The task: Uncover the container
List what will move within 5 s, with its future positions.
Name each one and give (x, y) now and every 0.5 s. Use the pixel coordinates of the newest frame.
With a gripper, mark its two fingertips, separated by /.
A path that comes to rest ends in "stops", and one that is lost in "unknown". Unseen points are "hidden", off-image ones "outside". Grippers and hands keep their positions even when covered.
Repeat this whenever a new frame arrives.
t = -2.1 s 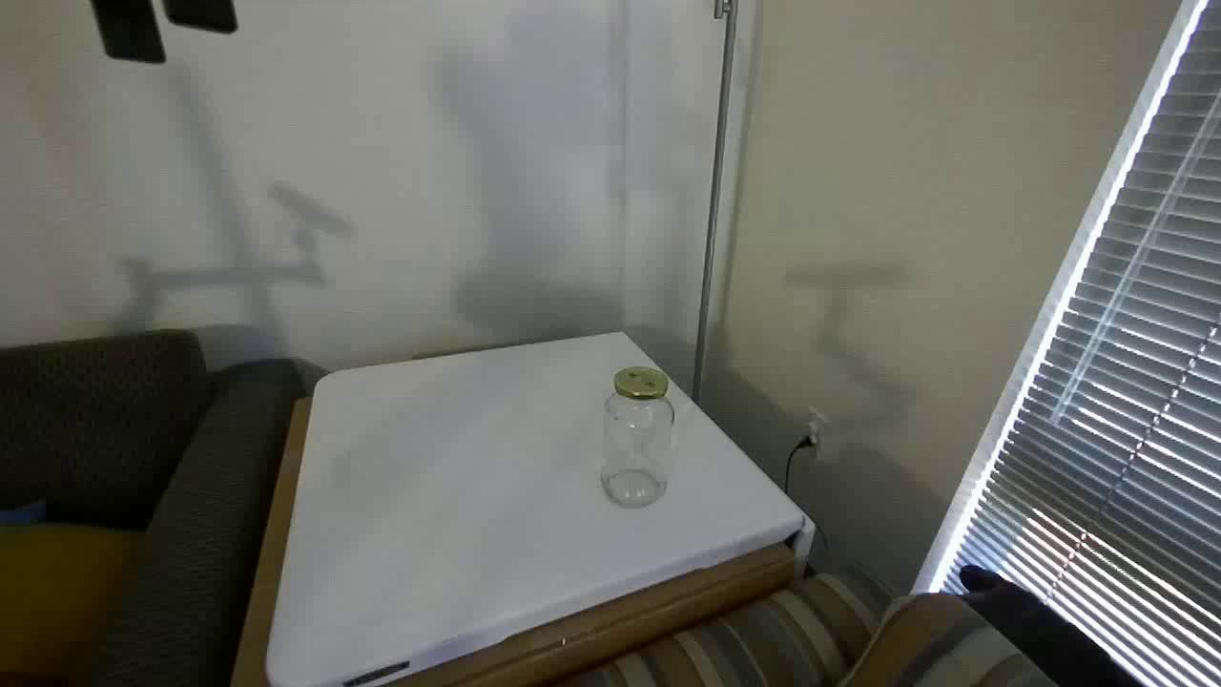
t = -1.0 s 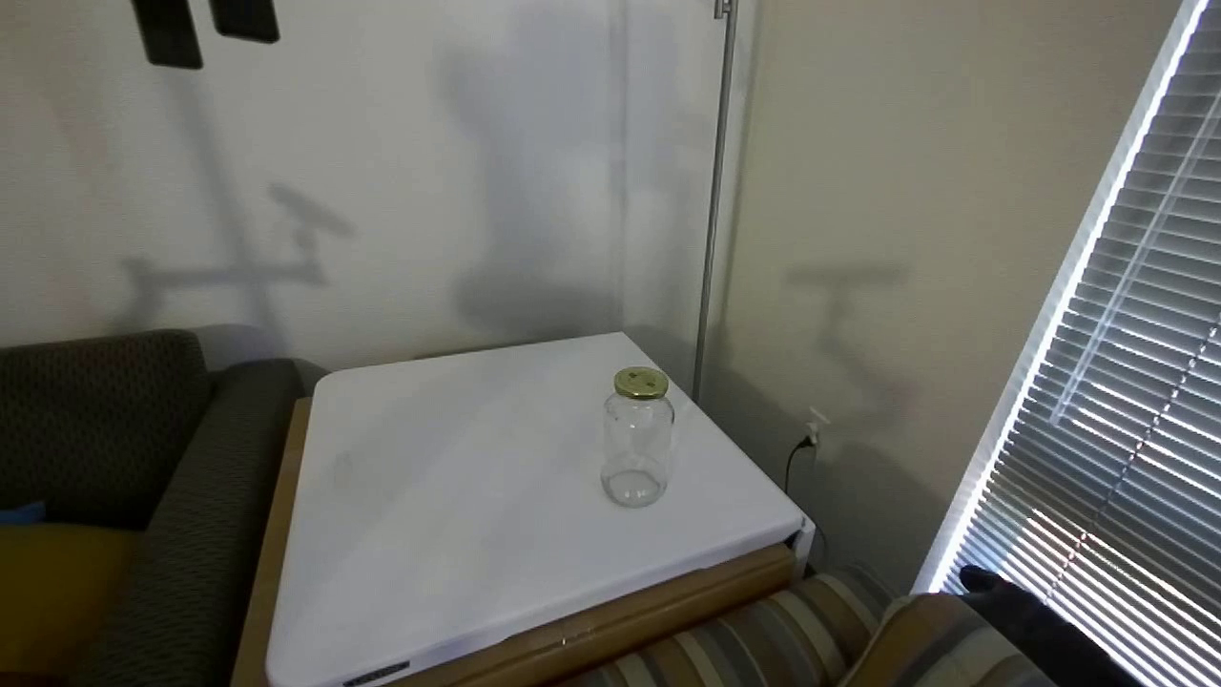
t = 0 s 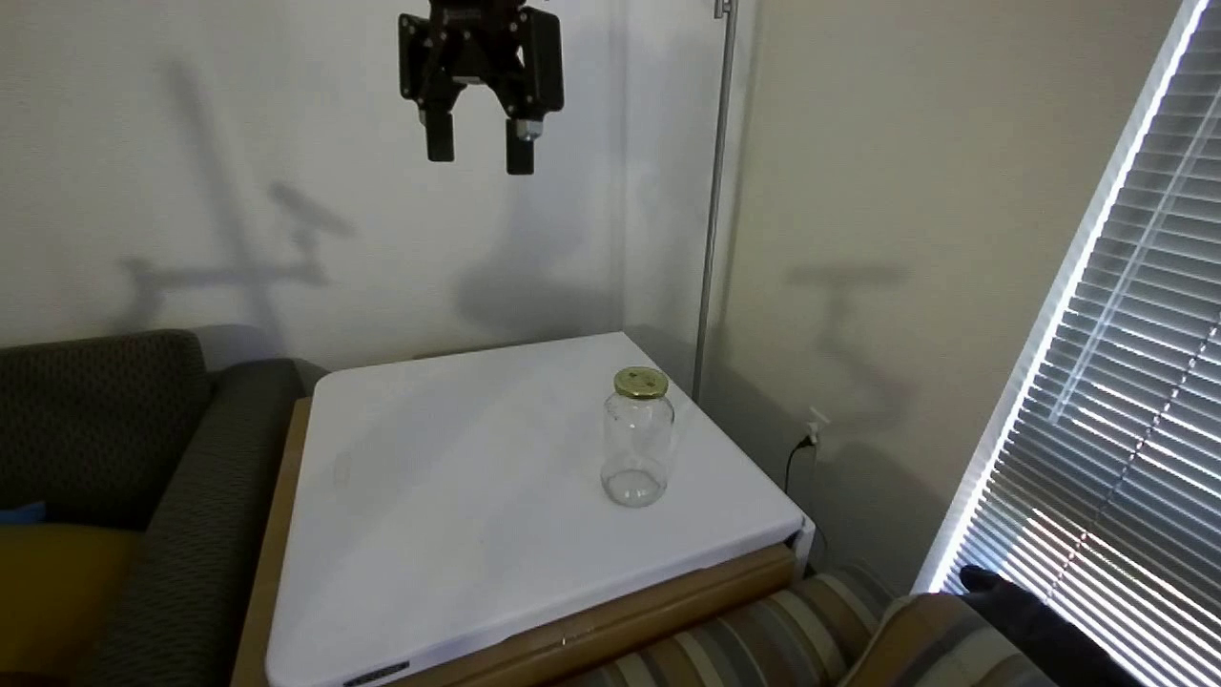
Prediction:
gripper: (521, 171)/(447, 161) (590, 224)/(522, 206) (602, 220)/(537, 202) (622, 231)/(557, 215) (652, 248)/(583, 233) (679, 280)/(611, 264) (675, 325)/(610, 306) (670, 359)/(606, 338) (665, 374)/(602, 351) (658, 372)/(596, 349) (665, 381)/(605, 358)

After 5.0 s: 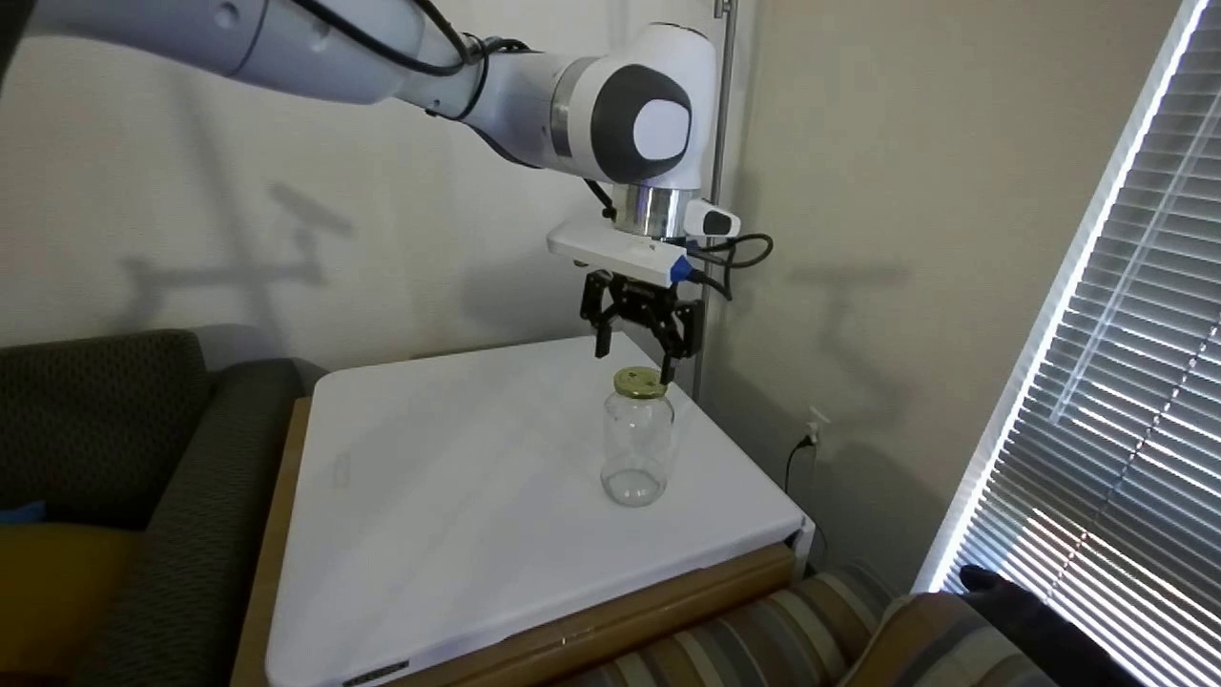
gold jar lid: (641, 384) (641, 384) (641, 384) (641, 384) (641, 383) (641, 376) (641, 363) (631, 352) (603, 341) (574, 331) (551, 347)
gripper: (665, 381)/(605, 358) (670, 387)/(611, 364) (672, 396)/(614, 373) (673, 398)/(615, 375) (665, 399)/(622, 381) (664, 398)/(621, 380) (664, 387)/(620, 370) (664, 364)/(621, 349) (640, 349)/(597, 338) (602, 342)/(558, 333) (561, 349)/(516, 340)

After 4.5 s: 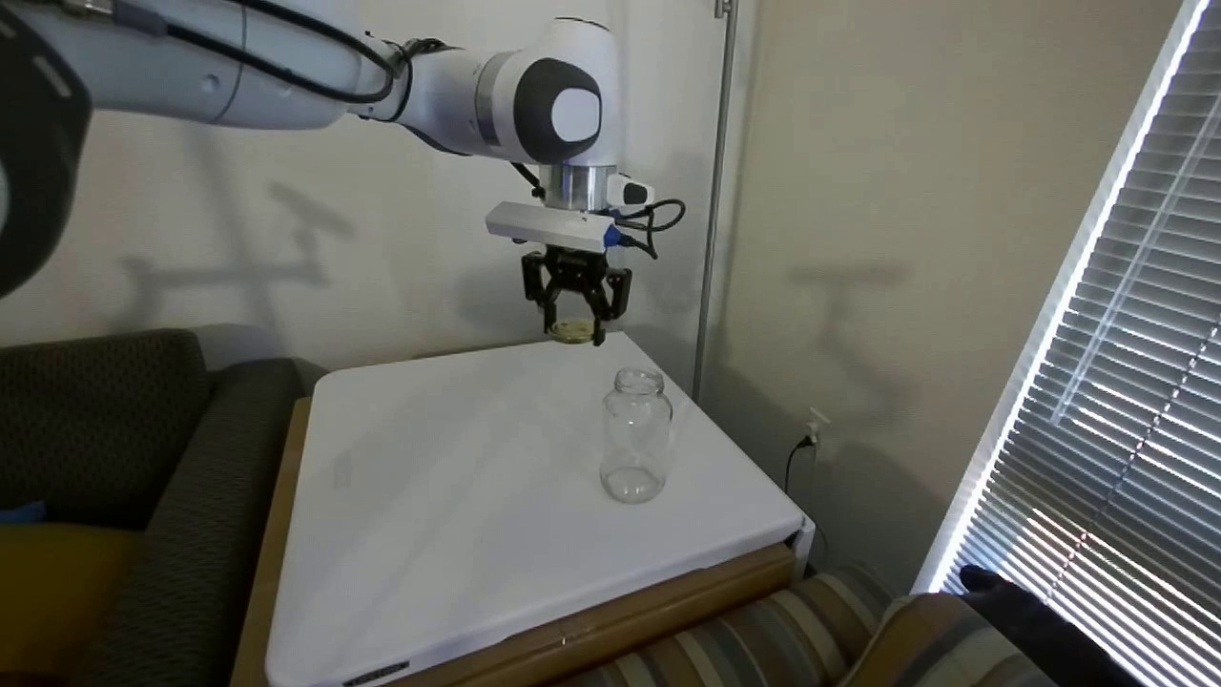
gold jar lid: (572, 330) (549, 348) (526, 367) (522, 389) (529, 405) (529, 415) (525, 426) (523, 435) stops
gripper: (598, 343)/(555, 333) (559, 350)/(514, 340) (541, 374)/(499, 364) (542, 402)/(502, 392) (551, 416)/(516, 403) (551, 428)/(516, 415) (547, 443)/(512, 429) (545, 446)/(510, 433) (548, 448)/(506, 432) (549, 450)/(502, 432) (559, 423)/(512, 405)

